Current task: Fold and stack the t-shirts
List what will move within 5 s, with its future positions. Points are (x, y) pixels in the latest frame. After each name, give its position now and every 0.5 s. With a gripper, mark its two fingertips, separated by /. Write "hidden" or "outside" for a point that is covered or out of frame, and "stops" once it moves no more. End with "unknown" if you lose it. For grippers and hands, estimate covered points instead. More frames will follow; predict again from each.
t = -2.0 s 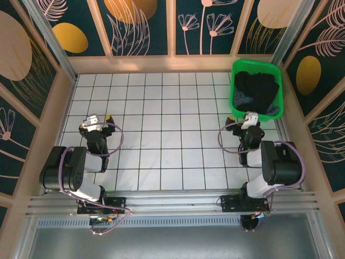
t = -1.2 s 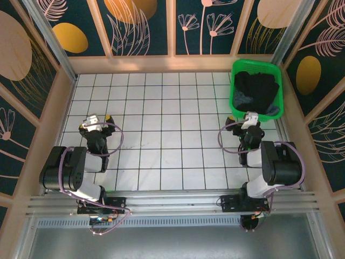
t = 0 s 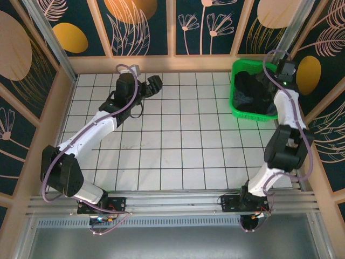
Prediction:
black t-shirt: (258, 91) (257, 91) (232, 93) (200, 96) (164, 111) (148, 118) (141, 120) (143, 110) (153, 98) (153, 101) (156, 111)
robot's left gripper: (144, 85)/(158, 79) (153, 89)/(163, 85) (150, 90)/(159, 85) (134, 93)/(146, 88) (103, 96)/(117, 87) (125, 139)/(138, 135) (130, 148)/(134, 147) (113, 112)/(113, 112) (91, 88)/(91, 88) (76, 95)/(77, 95) (95, 95)/(95, 95)
robot's right gripper: (263, 76)/(276, 88) (259, 93)/(261, 95) (272, 74)/(272, 75) (224, 45)/(224, 45) (131, 108)/(140, 107) (171, 113)/(181, 114) (176, 123)/(183, 123) (190, 98)/(190, 98) (214, 65)/(214, 65) (232, 72)/(232, 72) (222, 73)/(224, 74)

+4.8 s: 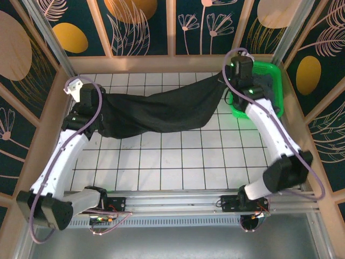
black t-shirt: (157, 110) (154, 113) (154, 113) (152, 113) (152, 106) (151, 100) (148, 105) (146, 107) (146, 107) (149, 107) (155, 109)
robot's left gripper: (87, 97)/(87, 97) (102, 96)/(102, 96) (104, 99)/(104, 98) (104, 99)/(104, 99) (82, 87)/(82, 87) (71, 71)/(71, 71) (98, 67)/(101, 64) (94, 93)/(101, 85) (98, 115)/(104, 108) (96, 116)/(102, 109) (98, 131)/(104, 126)
robot's right gripper: (228, 71)/(228, 71) (216, 89)/(225, 94) (192, 127)/(203, 129) (196, 123)/(196, 123) (218, 80)/(218, 81) (238, 60)/(238, 60) (215, 74)/(221, 78) (206, 105)/(211, 107) (200, 124)/(207, 125) (206, 120)/(207, 120) (222, 112)/(222, 112)

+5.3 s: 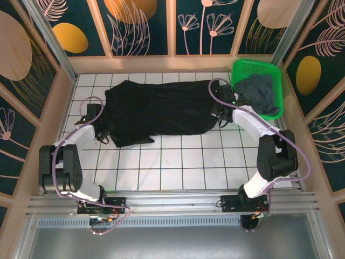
black t-shirt: (158, 111) (157, 110) (152, 111) (151, 125) (149, 100) (143, 77) (145, 110) stops
robot's left gripper: (104, 134)/(111, 128) (113, 130)/(113, 130) (90, 105)/(90, 105) (66, 79)/(66, 78) (77, 42)/(77, 42) (63, 85)/(65, 82) (90, 134)/(96, 125) (99, 146)/(104, 140) (109, 164)/(116, 157) (116, 168)/(116, 168) (104, 154)/(104, 154)
robot's right gripper: (220, 113)/(221, 113) (218, 111)/(218, 111) (224, 95)/(224, 95) (234, 77)/(234, 77) (230, 52)/(230, 52) (240, 79)/(242, 81) (216, 124)/(226, 130) (213, 128)/(218, 131) stops

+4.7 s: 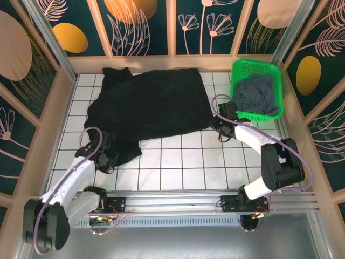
black t-shirt: (144, 111) (144, 111) (143, 110) (143, 110) (143, 110) (144, 114) (149, 121) (153, 120) (153, 115) (153, 113) (153, 112)
robot's left gripper: (112, 161)/(112, 160) (102, 155)/(102, 155) (101, 156)/(101, 155) (102, 155)/(102, 155) (102, 155)/(102, 155) (100, 157)/(100, 157) (99, 168)/(99, 168) (108, 137)/(108, 137) (110, 115)/(110, 115) (105, 112)/(105, 112) (101, 114)/(101, 114)
robot's right gripper: (214, 124)/(219, 127) (212, 124)/(217, 127) (210, 124)/(216, 127) (210, 127)/(215, 129) (211, 126)/(214, 127) (218, 126)/(218, 126) (222, 152)/(222, 152) (222, 142)/(222, 142) (217, 127)/(218, 127) (219, 123)/(219, 123) (219, 120)/(219, 120)

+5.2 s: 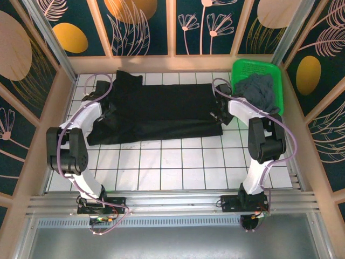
black t-shirt: (153, 112) (153, 112) (152, 114) (147, 128) (147, 128) (147, 128) (147, 128) (147, 128) (147, 128) (146, 131) (147, 138)
robot's left gripper: (102, 112)/(103, 112) (96, 126)/(102, 121) (99, 139)/(101, 137) (89, 156)/(91, 153) (101, 152)/(105, 142) (114, 153)/(117, 144) (122, 135)/(122, 135) (133, 133)/(135, 132) (121, 128)/(125, 125) (105, 150)/(107, 147) (99, 159)/(101, 156)
robot's right gripper: (219, 119)/(219, 119) (215, 118)/(221, 121) (210, 130)/(213, 131) (211, 146)/(215, 148) (183, 131)/(192, 134) (176, 132)/(184, 134) (178, 133)/(185, 135) (180, 133)/(187, 135) (193, 137)/(199, 140) (204, 143)/(208, 145) (202, 156)/(208, 159)

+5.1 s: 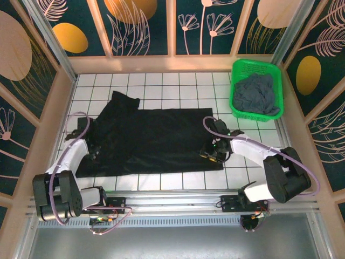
black t-shirt: (147, 140) (147, 140) (147, 140) (147, 140) (147, 140) (147, 140) (147, 140) (147, 140) (148, 142) (151, 150) (151, 152)
robot's left gripper: (97, 151)/(99, 148) (99, 111)/(102, 107) (103, 105)/(106, 101) (104, 101)/(108, 97) (106, 98)/(112, 93) (106, 91)/(113, 86) (114, 93)/(116, 91) (113, 93)/(113, 92) (103, 114)/(103, 114) (93, 142)/(93, 142) (88, 152)/(88, 152)
robot's right gripper: (203, 155)/(210, 158) (207, 113)/(214, 117) (209, 109)/(215, 112) (207, 106)/(214, 109) (210, 108)/(210, 108) (206, 110)/(206, 111) (205, 111)/(205, 111) (206, 111)/(206, 111) (210, 110)/(210, 110) (215, 127)/(215, 127) (216, 132)/(217, 132)

